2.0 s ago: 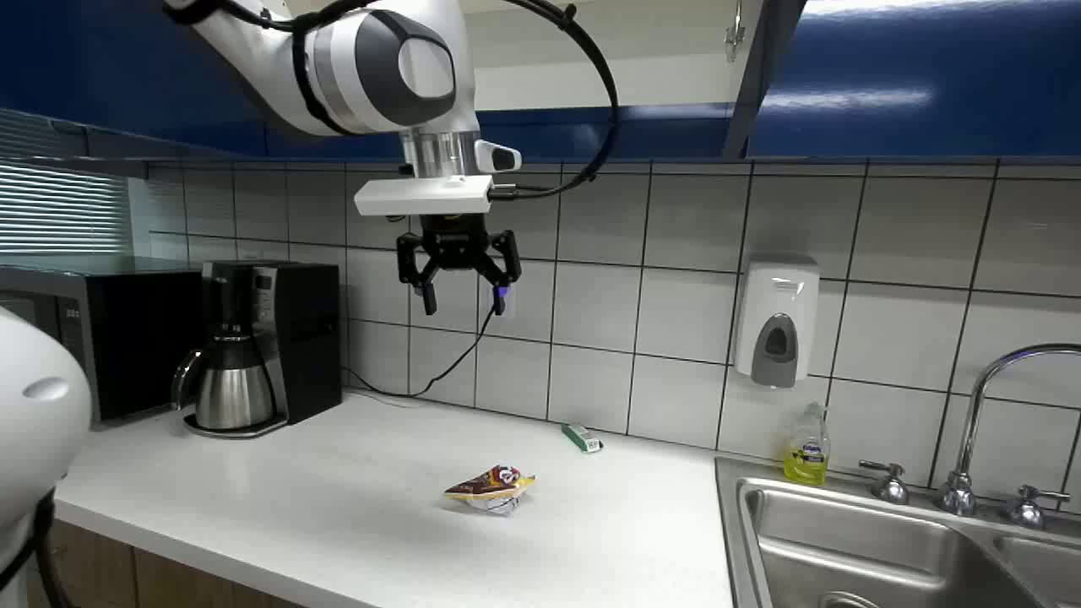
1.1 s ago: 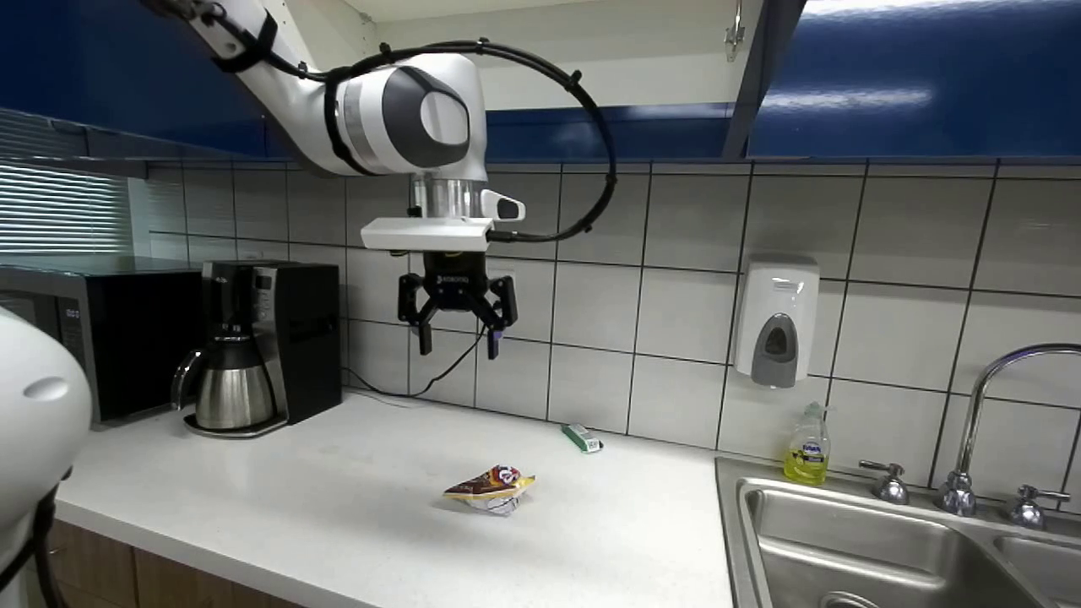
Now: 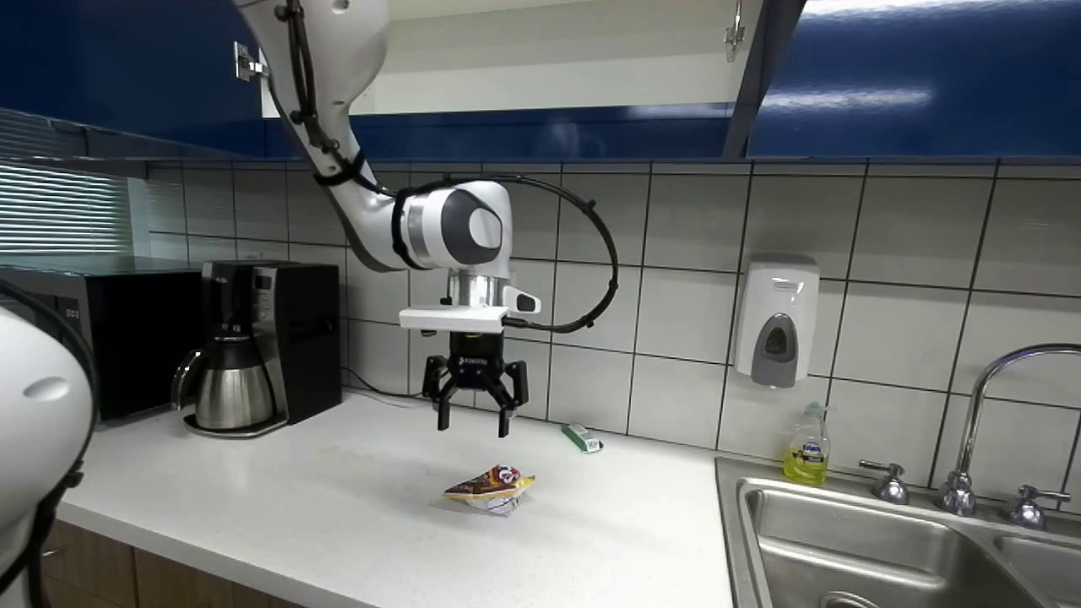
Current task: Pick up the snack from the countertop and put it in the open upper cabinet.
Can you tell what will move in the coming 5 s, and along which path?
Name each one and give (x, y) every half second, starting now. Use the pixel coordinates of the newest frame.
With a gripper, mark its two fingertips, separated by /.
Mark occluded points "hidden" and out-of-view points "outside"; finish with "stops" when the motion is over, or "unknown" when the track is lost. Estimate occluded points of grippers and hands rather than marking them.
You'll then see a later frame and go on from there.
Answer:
brown and yellow snack bag: (492, 490) (492, 490) (492, 490) (492, 490) (492, 490) (492, 490) (492, 490) (492, 487) (492, 478) (490, 458) (476, 453)
gripper: (503, 436)/(446, 431) (504, 458)/(451, 451) (506, 464)/(459, 455) (508, 472)/(465, 461) (509, 476)/(468, 464) (510, 478)/(471, 466) (504, 485)/(477, 476) (494, 483)/(489, 481) (494, 468)/(494, 468) (492, 448)/(491, 448) (477, 449)/(476, 449)

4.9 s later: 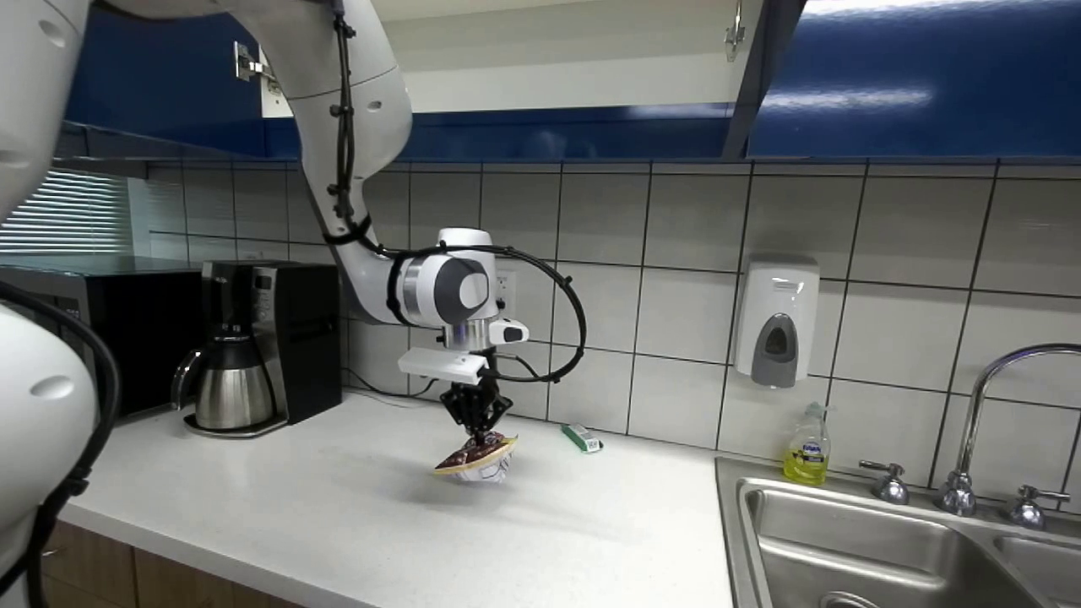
brown and yellow snack bag: (478, 459) (462, 412) (446, 365) (445, 260) (443, 145) (438, 74) (453, 54) (468, 54) (481, 67) (492, 81) (502, 93)
gripper: (479, 449)/(479, 449) (460, 434)/(460, 434) (438, 382)/(437, 382) (442, 254)/(441, 254) (433, 134)/(433, 134) (427, 63)/(427, 63) (446, 41)/(445, 41) (462, 44)/(461, 44) (474, 65)/(474, 65) (487, 81)/(486, 81) (496, 91)/(495, 91)

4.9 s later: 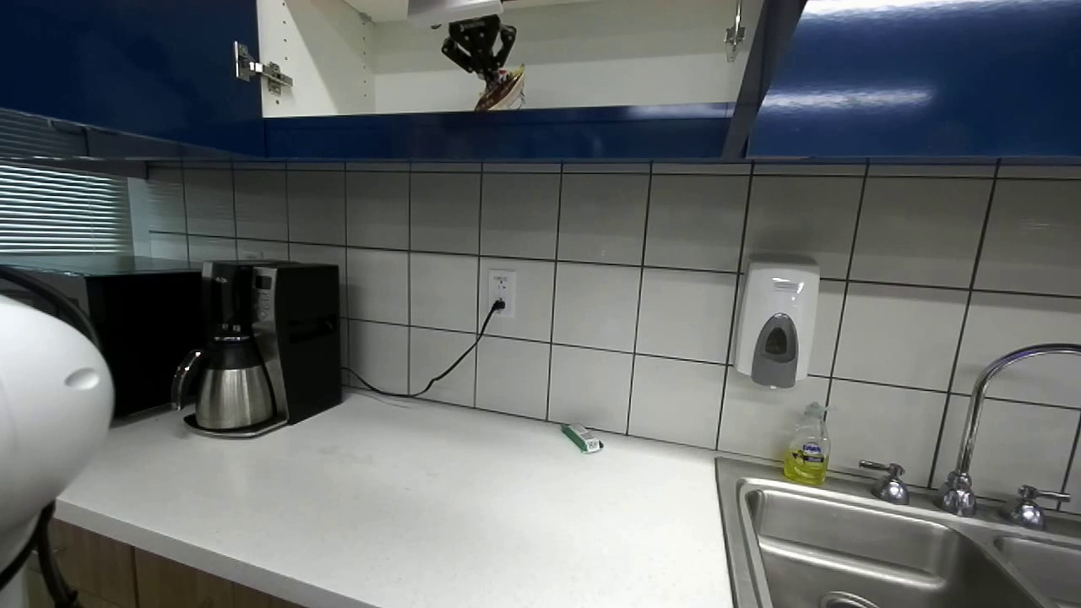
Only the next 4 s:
gripper: (495, 90)/(494, 91) (509, 90)/(488, 94) (530, 75)/(484, 84) (534, 65)/(486, 75) (506, 63)/(451, 71) (476, 86)/(415, 92) (455, 156)/(389, 160) (438, 229)/(370, 233) (436, 245)/(368, 249)

